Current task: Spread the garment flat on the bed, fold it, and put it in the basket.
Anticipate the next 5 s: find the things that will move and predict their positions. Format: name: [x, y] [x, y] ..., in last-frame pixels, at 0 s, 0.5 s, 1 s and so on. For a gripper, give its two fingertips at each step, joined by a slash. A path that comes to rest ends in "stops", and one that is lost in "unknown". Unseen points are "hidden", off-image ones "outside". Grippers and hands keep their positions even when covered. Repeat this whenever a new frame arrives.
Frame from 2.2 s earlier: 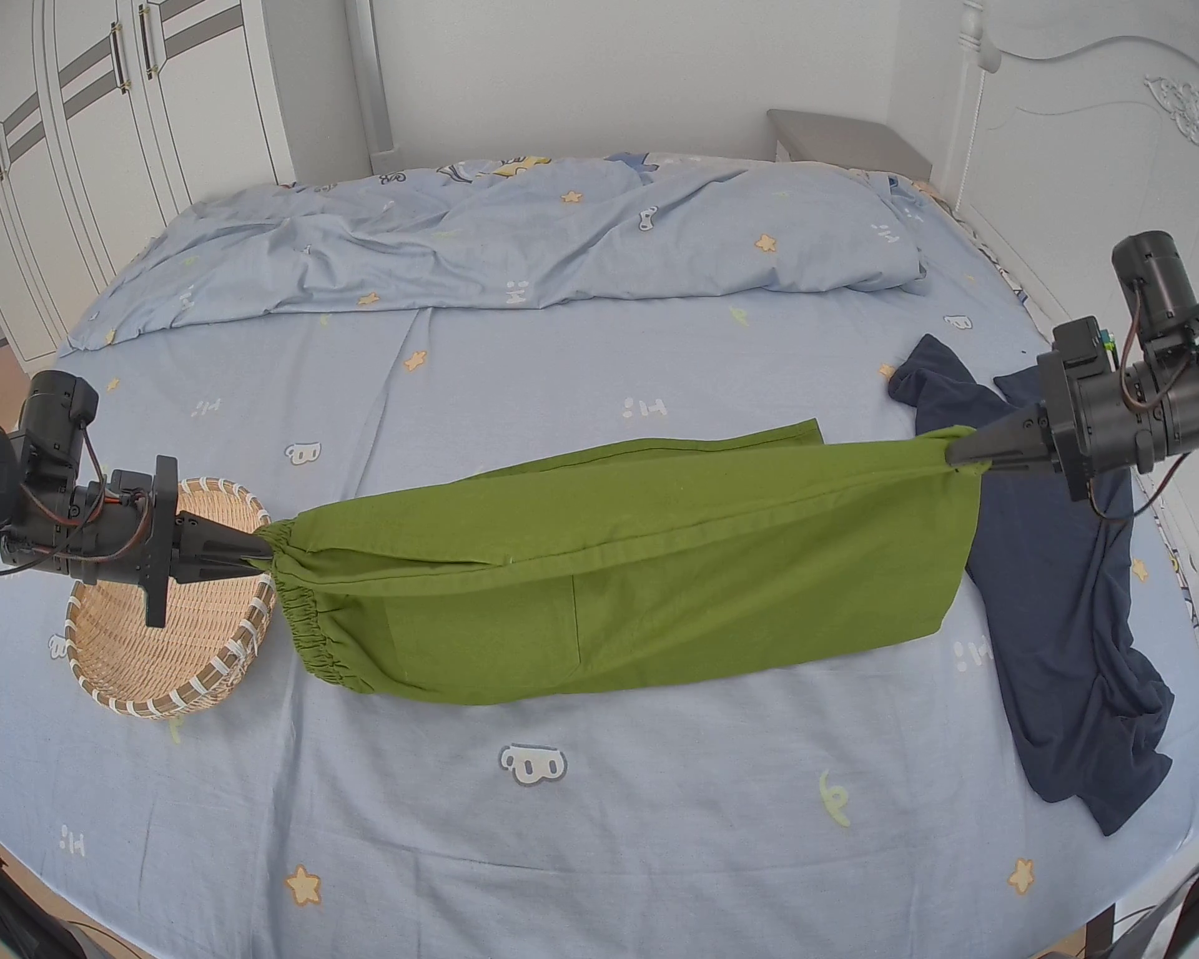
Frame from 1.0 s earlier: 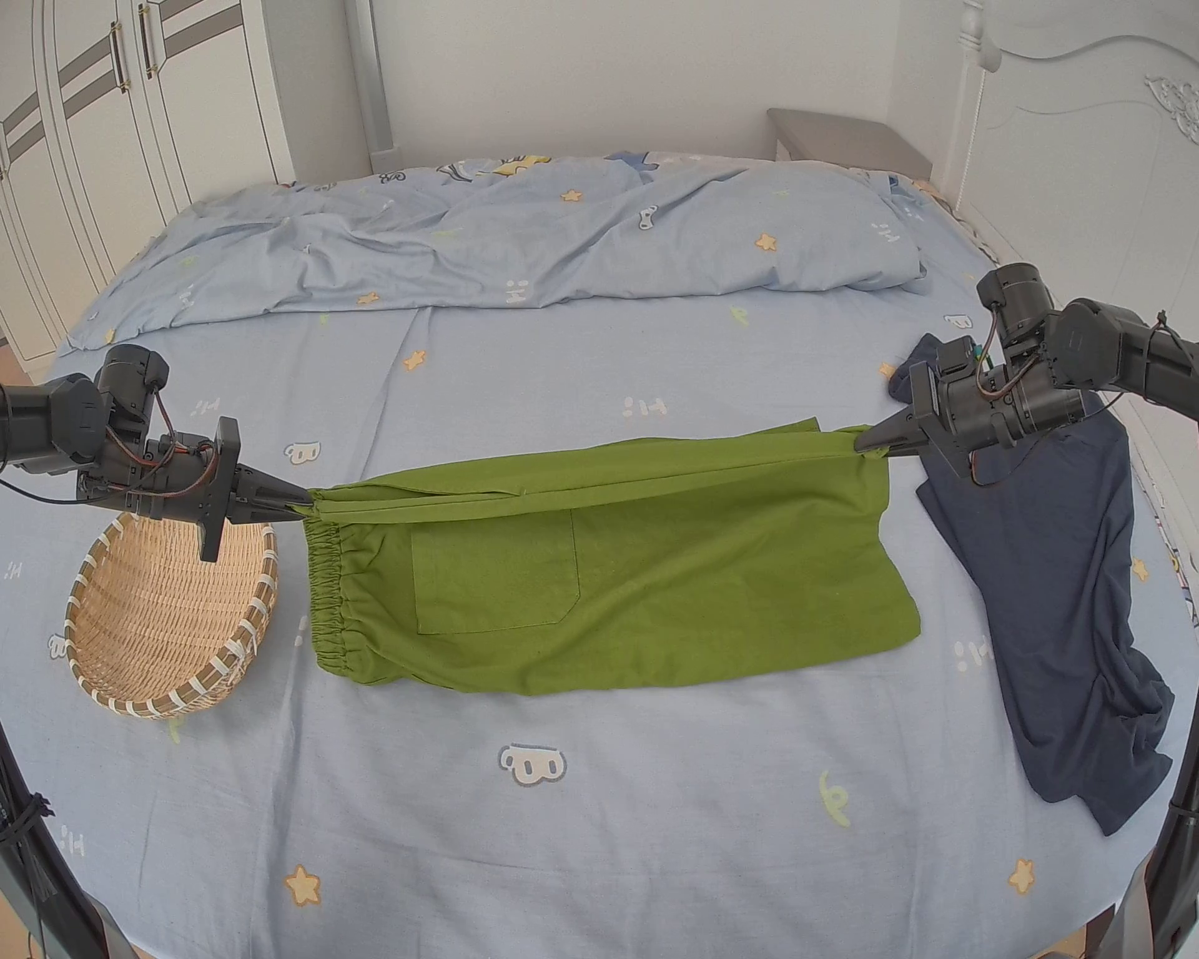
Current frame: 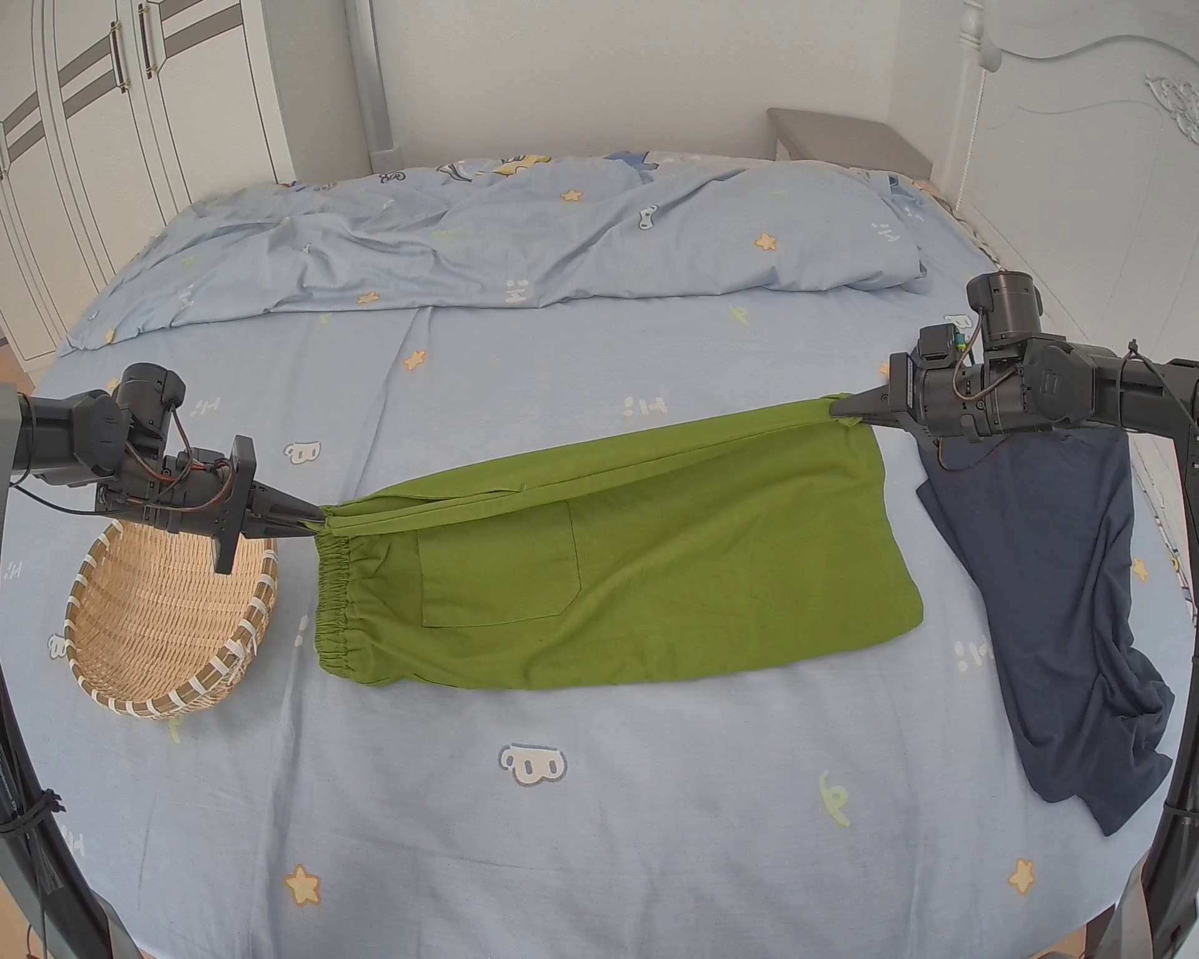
robot's left gripper: [311, 521]/[314, 513] [314, 523]/[317, 514] [314, 540]/[343, 456] [326, 591]/[362, 521] [336, 621]/[376, 564] [314, 617]/[364, 568] [340, 632]/[392, 588] [346, 632]/[396, 589] [356, 626]/[400, 575] [377, 606]/[382, 599] [367, 592]/[373, 583]
robot's right gripper: [835, 412]/[840, 416] [831, 419]/[837, 423] [815, 435]/[859, 469] [846, 481]/[886, 518] [864, 474]/[902, 515] [861, 474]/[899, 515] [856, 479]/[895, 519] [852, 485]/[891, 525] [851, 487]/[890, 527] [849, 499]/[889, 535] [847, 533]/[889, 563]

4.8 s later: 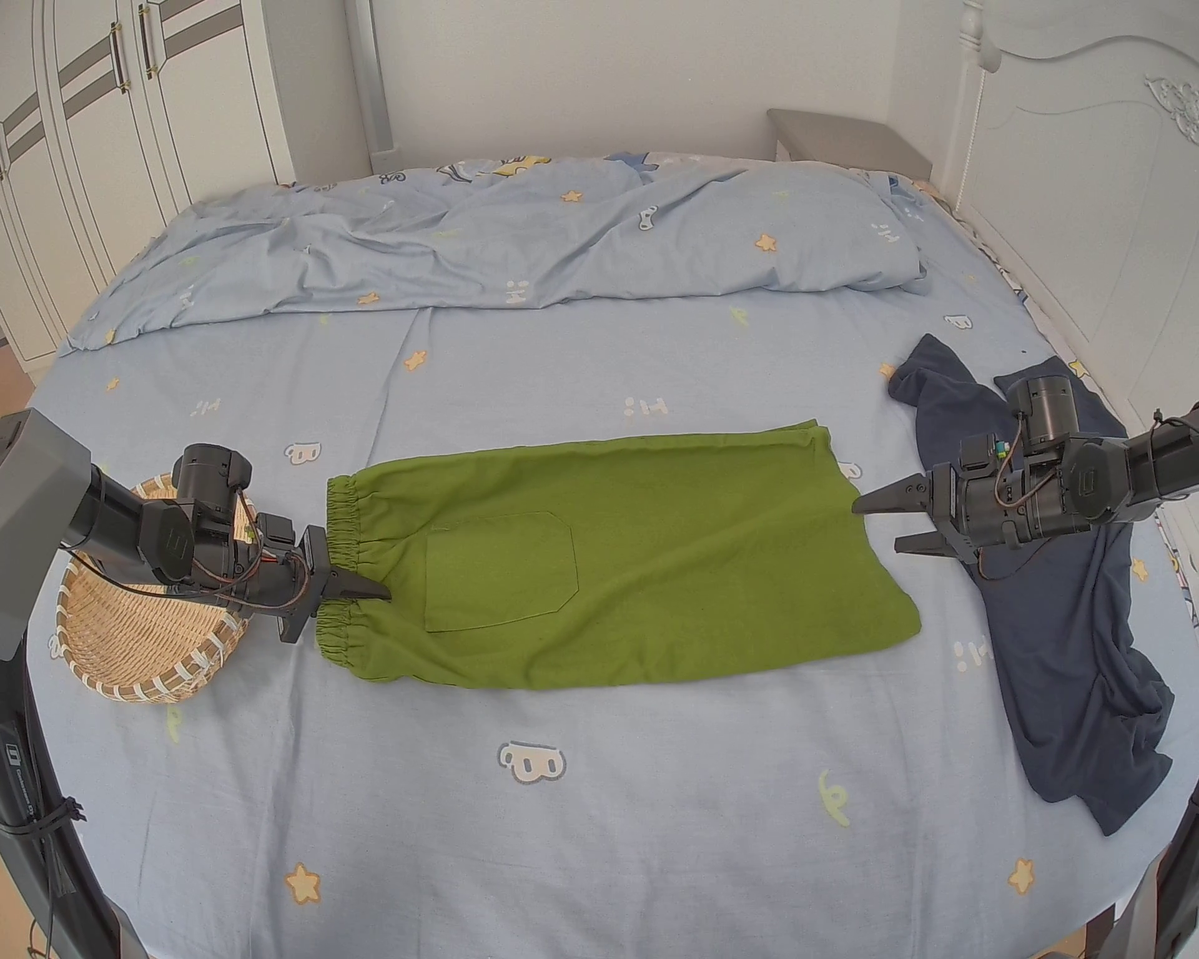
green shorts: [614, 560] [610, 560] [607, 562] [610, 563] [615, 604] [620, 655] [619, 703] [597, 743] [575, 783] [552, 809] [540, 800]
robot's left gripper: [375, 597]/[381, 588] [366, 590]/[372, 581] [366, 590]/[371, 581] [364, 590]/[370, 580] [363, 586]/[368, 576] [349, 621]/[355, 610] [336, 736]/[342, 727] [306, 825]/[312, 820] [298, 830]/[304, 825] [238, 801]/[246, 798] [196, 732]/[206, 728]
robot's right gripper: [850, 511]/[891, 546] [834, 547]/[875, 576] [785, 570]/[828, 596] [824, 582]/[826, 585] [843, 575]/[846, 579] [875, 598]/[878, 602] [883, 743]/[885, 746] [894, 820]/[896, 821] [875, 824]/[903, 837] [919, 700]/[941, 737] [965, 560]/[980, 610]

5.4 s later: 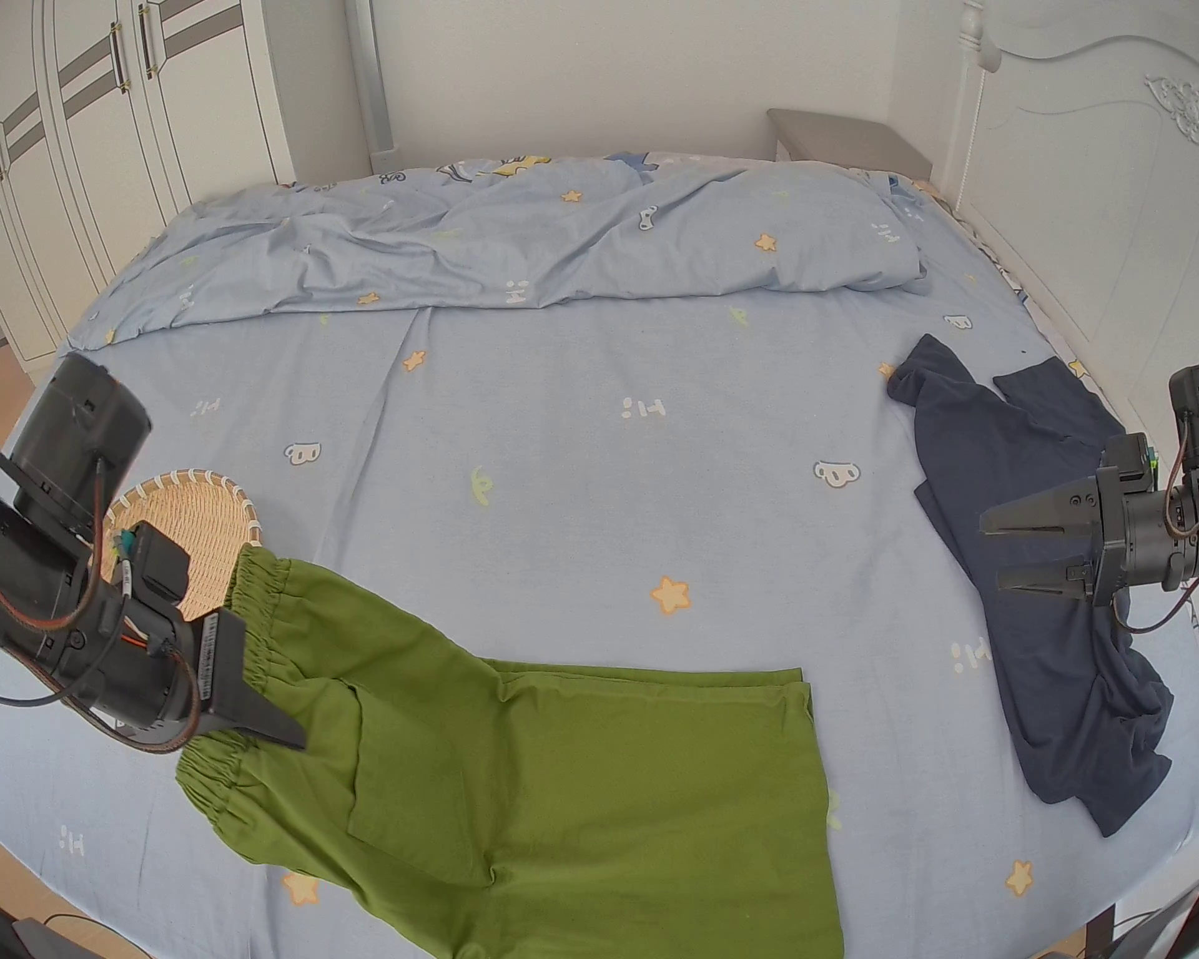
green shorts: [530, 792] [579, 802] [624, 810] [651, 813] [668, 815] [677, 816] [686, 819] stops
robot's left gripper: [281, 731]/[297, 727] [432, 780]/[454, 780] [585, 824]/[611, 828] [691, 834]/[716, 841] [769, 812]/[793, 816] [773, 794]/[907, 802] [756, 763]/[899, 771] [632, 683]/[755, 658] [491, 745]/[560, 707] [477, 770]/[540, 731] [482, 769]/[545, 731]
robot's right gripper: [980, 526]/[995, 578] [989, 509]/[1004, 562] [993, 504]/[1008, 558] [994, 503]/[1010, 558] [991, 508]/[1007, 561] [990, 508]/[1006, 562] [987, 513]/[1002, 567] [903, 641]/[929, 653] [819, 732]/[856, 702] [785, 801]/[822, 753] [804, 778]/[807, 774]

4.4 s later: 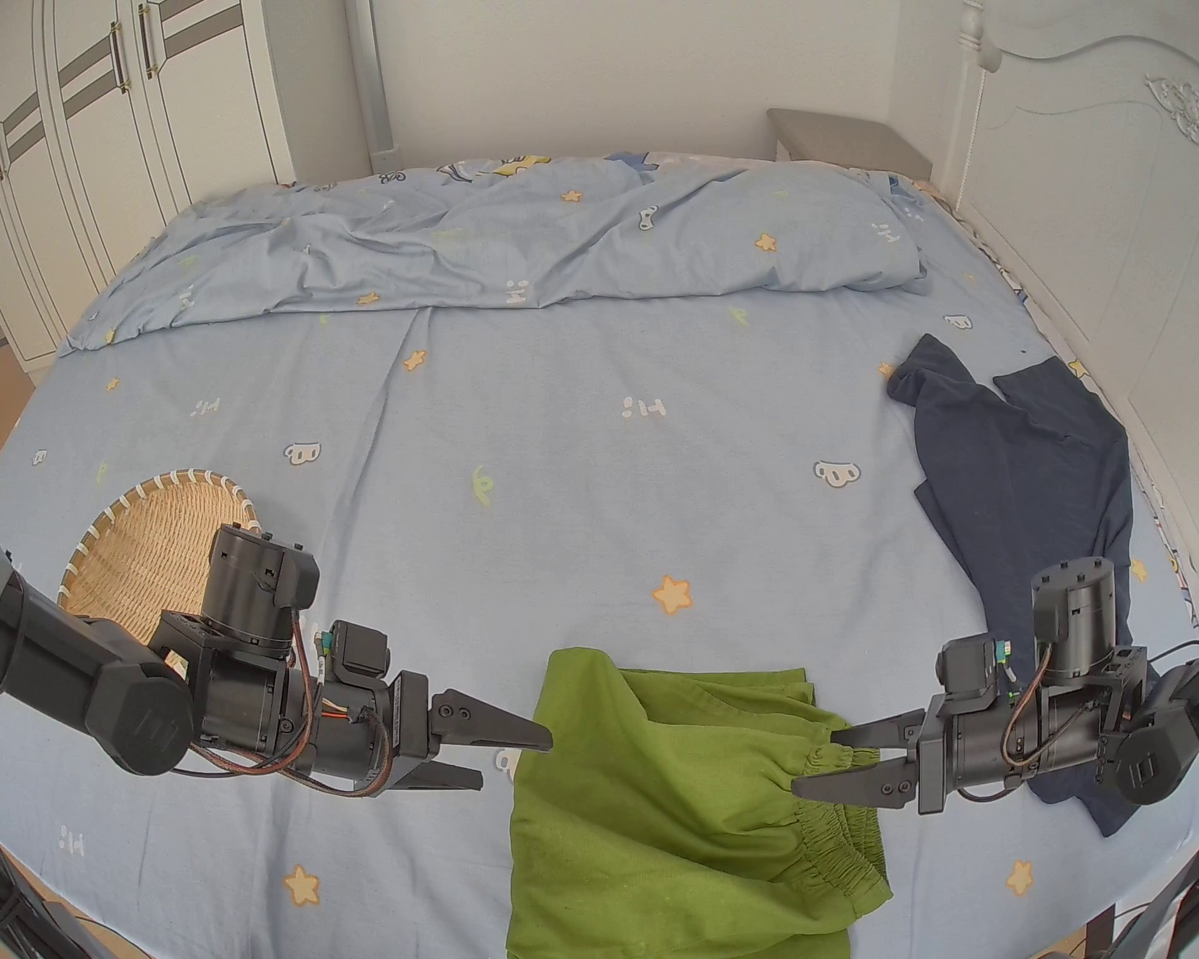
green shorts: [686, 819] [686, 819] [691, 817] [695, 815] [695, 815] [695, 815] [697, 813] [676, 802] [607, 763] [524, 700] [440, 636]
robot's left gripper: [477, 770]/[540, 732] [481, 767]/[544, 729] [479, 774]/[541, 735] [490, 777]/[548, 748] [525, 795]/[585, 773] [574, 814]/[639, 786] [592, 826]/[661, 797] [618, 797]/[624, 794] [513, 719]/[519, 716] [378, 602]/[382, 599] [362, 580]/[366, 576]
robot's right gripper: [788, 787]/[826, 740] [801, 781]/[806, 775] [842, 762]/[845, 759] [852, 755]/[856, 753] [854, 740]/[886, 729] [895, 687]/[917, 686] [906, 672]/[926, 672] [913, 648]/[932, 663] [927, 591]/[945, 617] stops

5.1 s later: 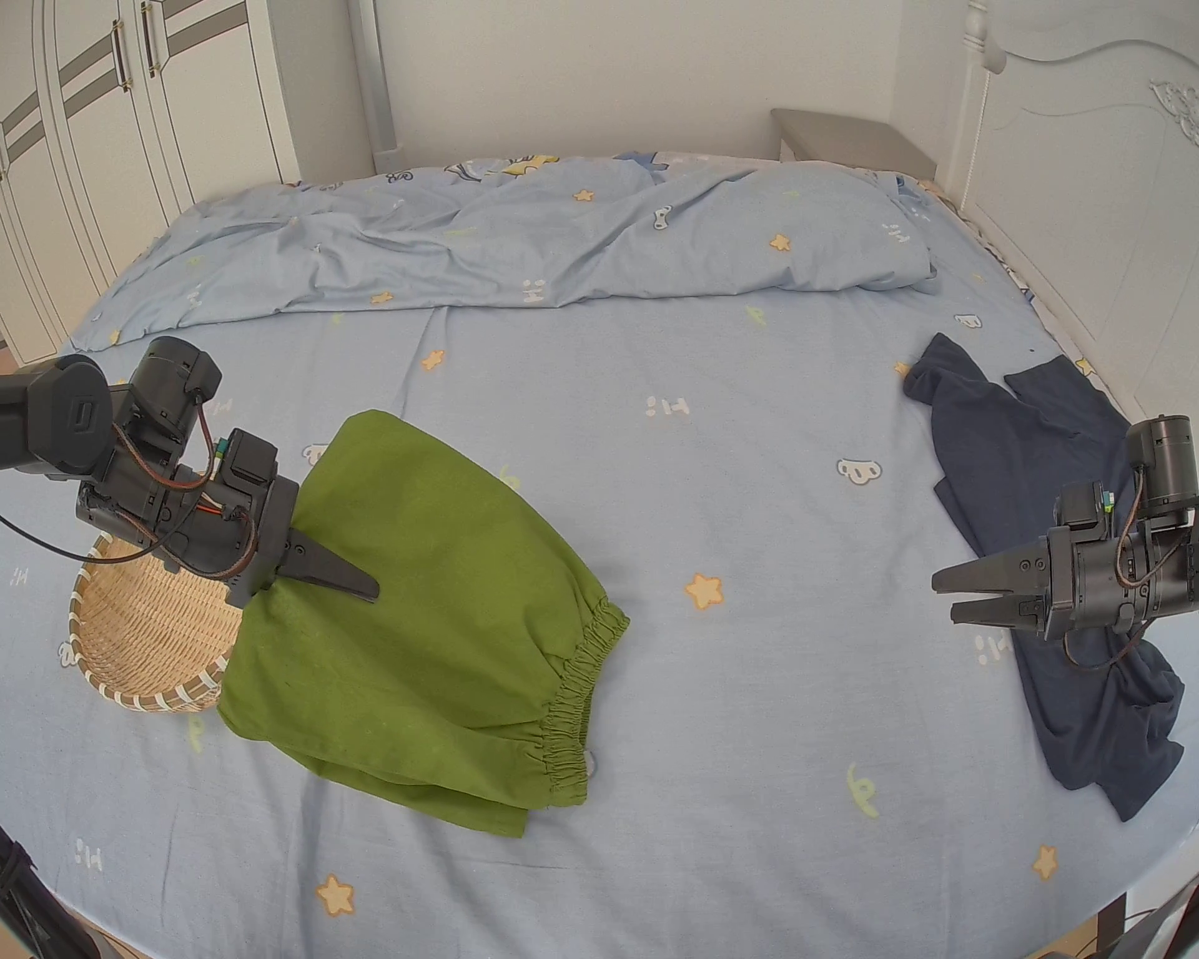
green shorts: [423, 624] [441, 639] [452, 648] [404, 616] [356, 584] [330, 587] [322, 597] stops
woven wicker basket: [178, 592] [236, 603] [296, 614] stops
robot's left gripper: [367, 584]/[371, 580] [385, 604]/[390, 601] [406, 626]/[411, 626] [344, 538]/[348, 539] [259, 449]/[263, 447] [246, 559]/[251, 557] [234, 604]/[240, 602] [196, 622]/[266, 606] [83, 576]/[162, 565] outside/[38, 706] [34, 823]/[90, 840]
robot's right gripper: [930, 584]/[947, 613] [929, 585]/[947, 614] [933, 585]/[945, 614] [939, 581]/[950, 608] [941, 580]/[951, 607] [941, 583]/[951, 609] [938, 589]/[947, 614] [938, 588]/[948, 613] [975, 589]/[977, 604] [1099, 784]/[1074, 732] outside/[1086, 883]

